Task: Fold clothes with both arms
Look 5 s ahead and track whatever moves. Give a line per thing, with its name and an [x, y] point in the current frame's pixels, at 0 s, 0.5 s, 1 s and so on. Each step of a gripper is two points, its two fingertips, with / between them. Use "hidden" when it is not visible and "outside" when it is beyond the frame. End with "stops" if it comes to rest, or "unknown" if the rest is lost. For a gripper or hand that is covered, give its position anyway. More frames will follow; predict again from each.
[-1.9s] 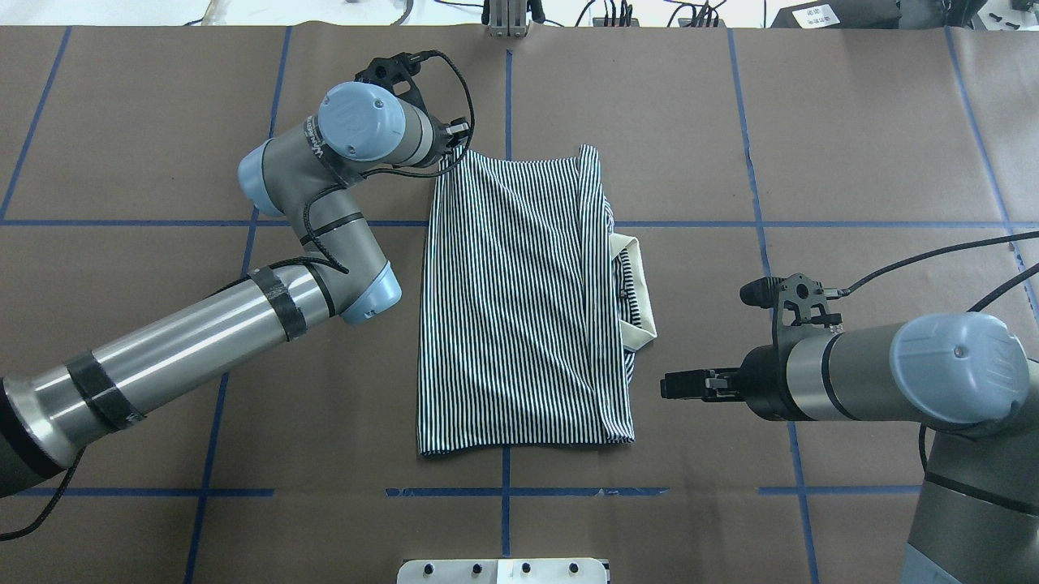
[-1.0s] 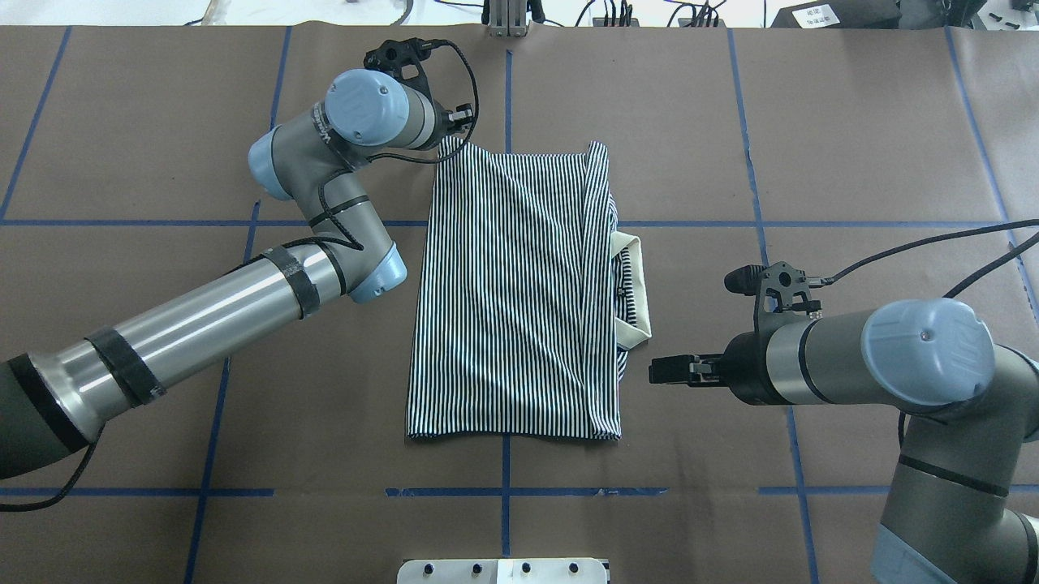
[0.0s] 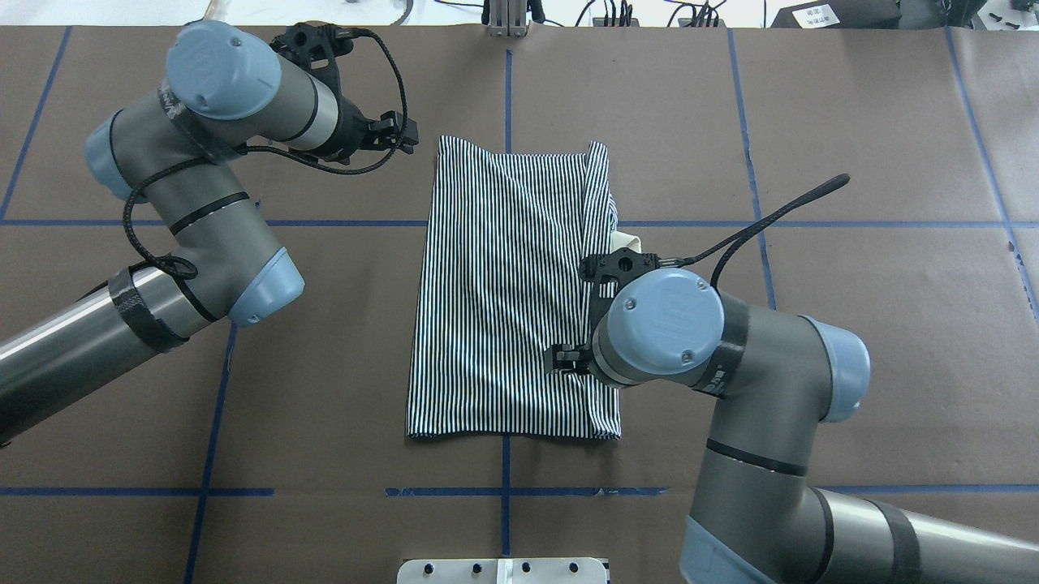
robot's left gripper: [349, 157]/[407, 148] [328, 171]/[388, 165] stops
robot's right gripper: [568, 367]/[634, 365] [563, 394]/[626, 389] [582, 402]/[644, 395] [580, 406]/[643, 398] [579, 416]/[641, 407] [590, 418]/[651, 409] [607, 410]/[669, 399] [634, 404]/[696, 393] [631, 380]/[694, 368] [573, 348]/[634, 337] [591, 369]/[651, 358]

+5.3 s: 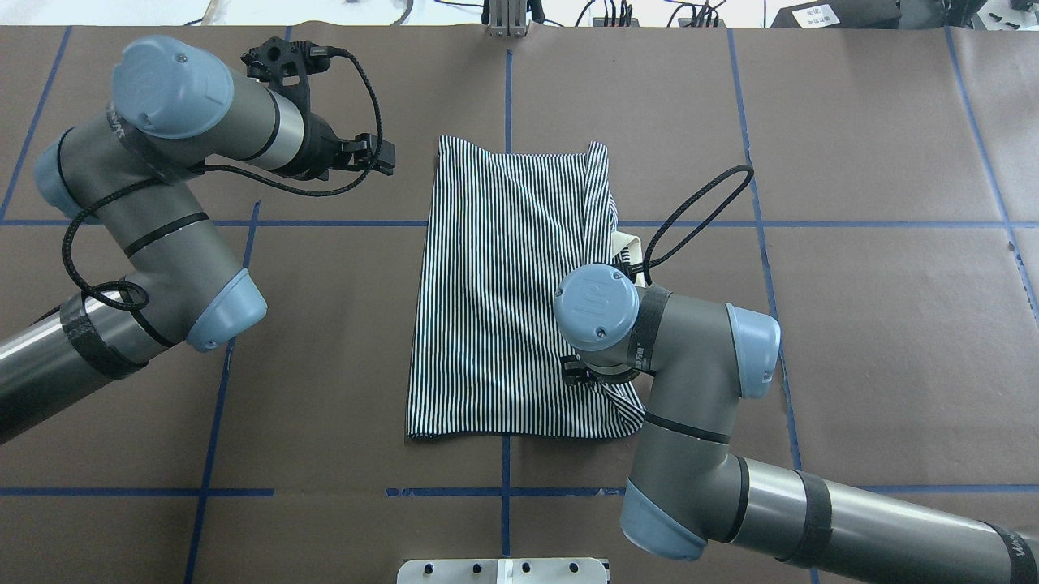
black-and-white striped shirt: [521, 295] [521, 295] [524, 295] [533, 295] [542, 295] [547, 295] [552, 295] stops
robot's left gripper: [330, 172]/[389, 168] [330, 172]/[389, 168] [331, 173]/[390, 168] [332, 172]/[391, 168] [333, 173]/[392, 168] [334, 173]/[393, 168] [334, 172]/[392, 168] [337, 168]/[395, 164] [342, 156]/[403, 152] stops
robot's right gripper: [594, 379]/[654, 368] [598, 385]/[657, 373] [606, 385]/[666, 373] [632, 372]/[692, 361] [650, 359]/[711, 346] [686, 340]/[746, 326] [713, 318]/[774, 301] [636, 253]/[695, 233] [597, 239]/[653, 219] [603, 256]/[657, 235] [604, 277]/[658, 256]

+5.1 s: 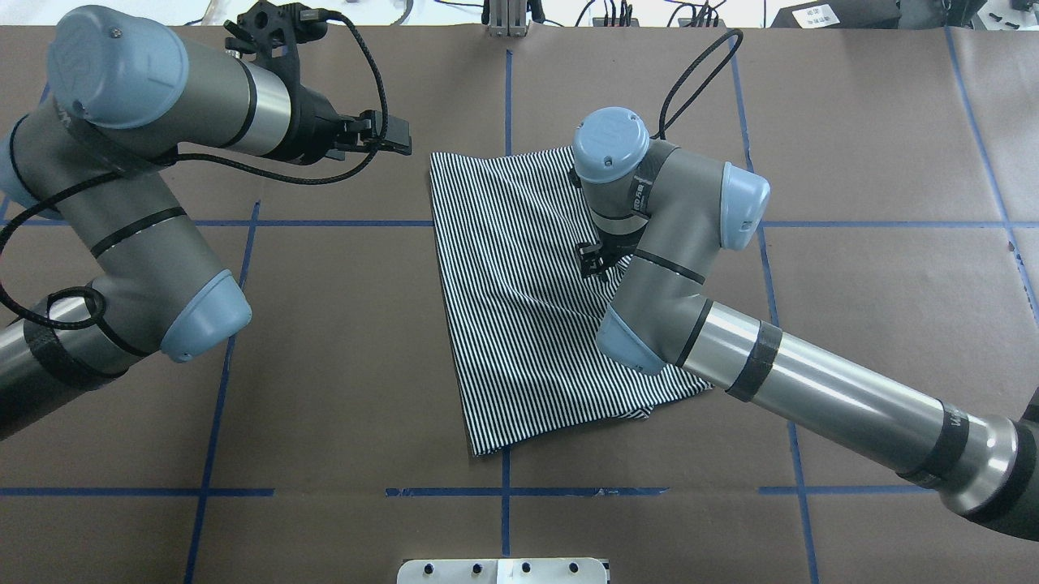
robot's right gripper: [606, 275]/[660, 255] [621, 265]/[675, 243] [653, 246]/[706, 223] [656, 223]/[710, 198] [616, 247]/[669, 222] [616, 264]/[668, 239] [623, 270]/[674, 245] [633, 264]/[685, 239] [664, 248]/[717, 224] [696, 217]/[750, 192] [617, 186]/[672, 161]

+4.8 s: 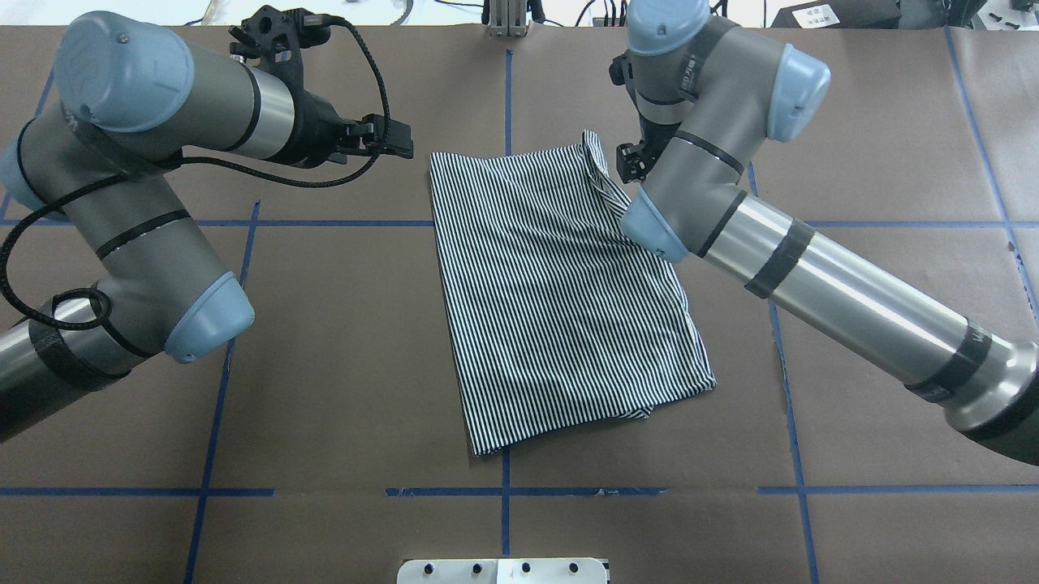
robot's left gripper: [349, 154]/[410, 150] [348, 154]/[409, 149] [348, 156]/[409, 151] [348, 156]/[408, 151] [347, 157]/[407, 152] [344, 171]/[404, 162] [383, 310]/[439, 279] [439, 423]/[493, 385] [452, 435]/[503, 399] [461, 453]/[513, 418] [466, 454]/[514, 421]
robot's right gripper: [643, 186]/[698, 161] [596, 208]/[648, 183] [600, 216]/[650, 191] [611, 210]/[660, 185] [649, 187]/[699, 161] [656, 154]/[708, 127] [657, 173]/[714, 156] [677, 195]/[736, 181] stops

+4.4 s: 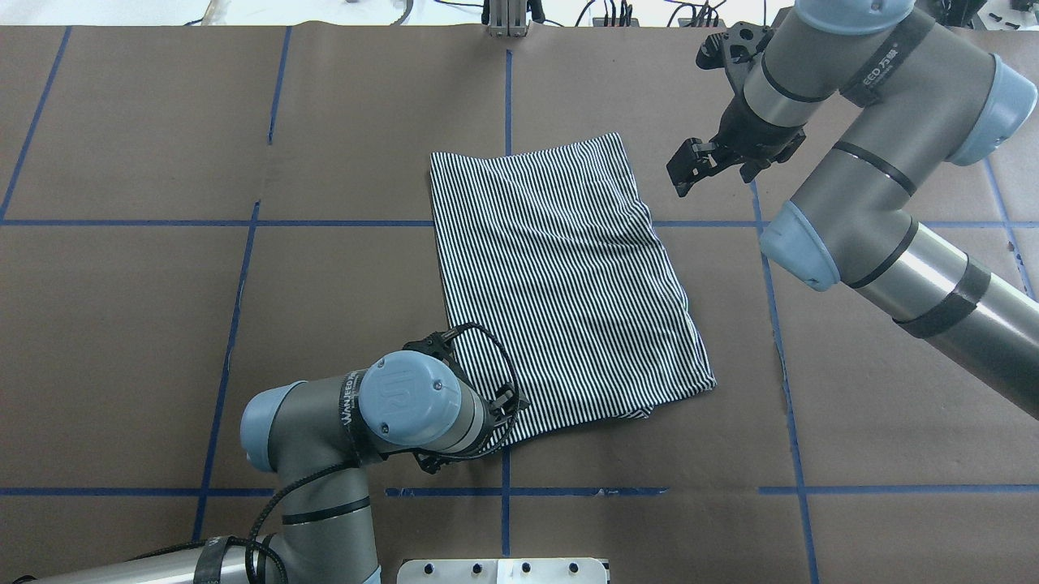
robot's left gripper: [460, 451]/[511, 416] [466, 454]/[515, 421] [467, 453]/[511, 423] [486, 442]/[496, 435] [478, 434]/[479, 433] [452, 430]/[454, 429] stops
robot's right gripper: [680, 191]/[739, 178] [681, 191]/[740, 178] [681, 190]/[741, 177] [683, 190]/[742, 177] [681, 190]/[742, 181] [627, 243]/[692, 256] [588, 336]/[647, 370] [566, 383]/[615, 426] [572, 387]/[619, 429] [579, 387]/[625, 429] [585, 393]/[618, 423]

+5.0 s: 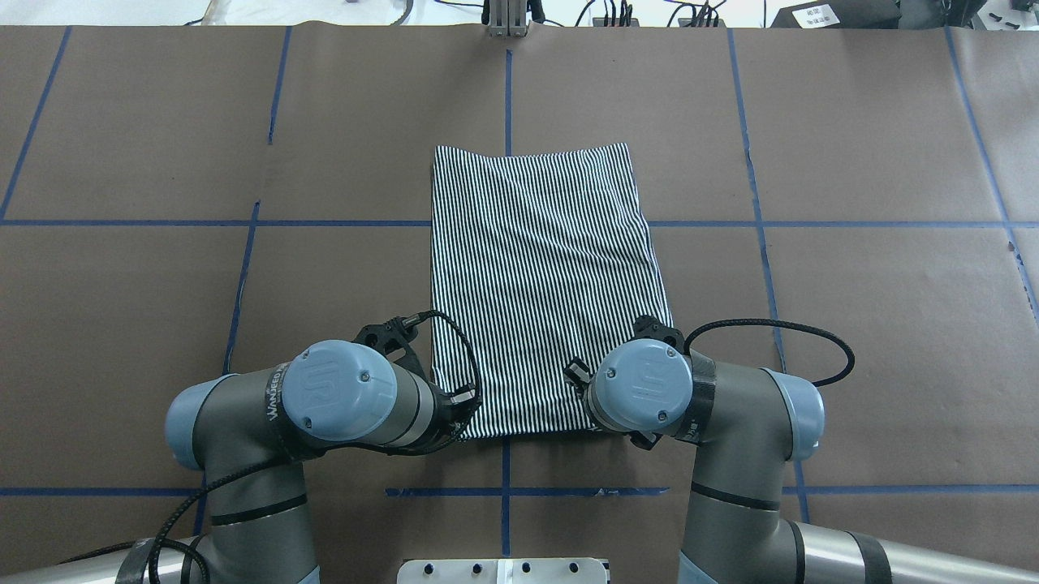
black-and-white striped shirt: [550, 294] [549, 295] [547, 296] [539, 307] [523, 331] [517, 327] [517, 298] [512, 282] [508, 266] stops
robot's left gripper: [453, 425]/[454, 424] [453, 425]/[455, 424] [454, 425]/[456, 424] [453, 434]/[454, 433] [448, 480]/[450, 479] [441, 442]/[442, 441] [427, 333]/[429, 332] [420, 276]/[422, 275] [409, 215]/[428, 200] [308, 105]/[358, 73] [305, 106]/[356, 76]
robot's right gripper: [585, 393]/[618, 423] [591, 401]/[600, 409] [588, 401]/[591, 404] [576, 401]/[579, 404] [556, 427]/[560, 430] [560, 401]/[564, 404] [550, 296]/[554, 298] [540, 239]/[543, 241] [536, 193]/[540, 196] [559, 114]/[599, 139] [557, 115]/[609, 136]

